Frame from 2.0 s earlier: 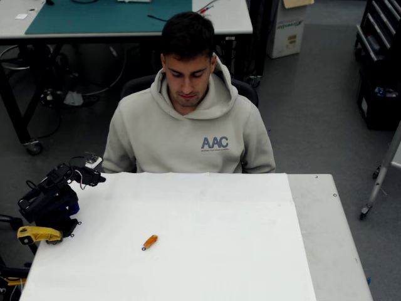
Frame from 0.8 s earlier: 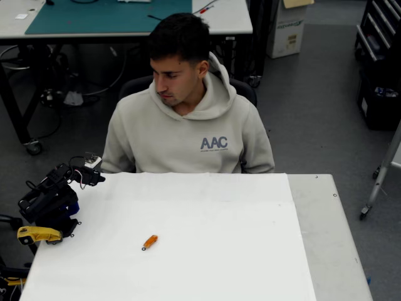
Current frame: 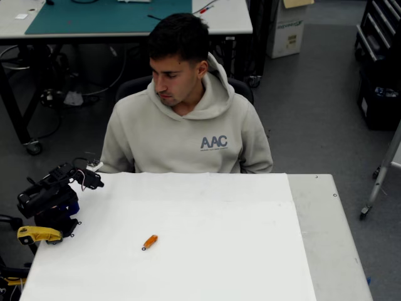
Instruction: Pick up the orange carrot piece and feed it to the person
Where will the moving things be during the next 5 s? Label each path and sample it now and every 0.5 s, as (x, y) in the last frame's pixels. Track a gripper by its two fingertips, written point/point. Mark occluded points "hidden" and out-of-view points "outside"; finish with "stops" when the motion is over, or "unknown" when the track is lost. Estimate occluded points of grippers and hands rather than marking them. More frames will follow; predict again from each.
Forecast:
gripper: (105, 185)/(105, 185) (112, 177)/(112, 177) (121, 186)/(121, 186) (133, 202)/(133, 202) (138, 227)/(138, 227) (143, 241)/(143, 241) (145, 241)/(145, 241) (146, 238)/(146, 238) (146, 237)/(146, 238) (146, 239)/(150, 245) (148, 238)/(153, 245)

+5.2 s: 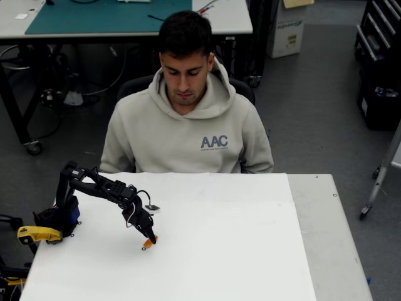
orange carrot piece: (150, 241) (150, 241) (150, 241) (153, 235) (156, 227) (159, 219) (171, 190) (178, 166) (182, 144) (184, 126) (182, 116)
gripper: (152, 239)/(156, 245) (151, 241)/(155, 248) (149, 244)/(154, 251) (149, 246)/(150, 248) (150, 245)/(152, 248) (158, 227)/(160, 229) (172, 196)/(174, 196) (188, 162)/(190, 161) (192, 145)/(193, 142) (187, 118)/(187, 115) (191, 109)/(189, 106)

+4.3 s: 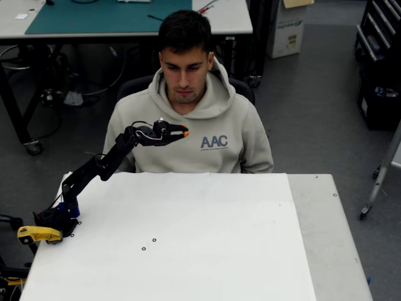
orange carrot piece: (185, 130) (183, 120) (181, 109) (179, 98) (179, 99) (179, 99) (181, 97) stops
gripper: (189, 134)/(190, 131) (188, 108)/(186, 105) (187, 103)/(185, 100) (183, 98)/(181, 95) (183, 98)/(181, 96) (183, 98)/(181, 95) (185, 99)/(179, 92) (190, 106)/(184, 98) (191, 107)/(186, 101) (191, 109)/(191, 109) (201, 137)/(201, 137)

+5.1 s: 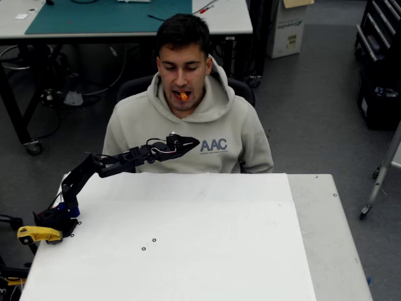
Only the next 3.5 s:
gripper: (200, 139)/(200, 139) (189, 141)/(189, 141) (170, 155)/(170, 155) (143, 165)/(143, 165) (126, 173)/(126, 173) (117, 180)/(117, 180) (105, 188)/(105, 188) (105, 188)/(105, 188)

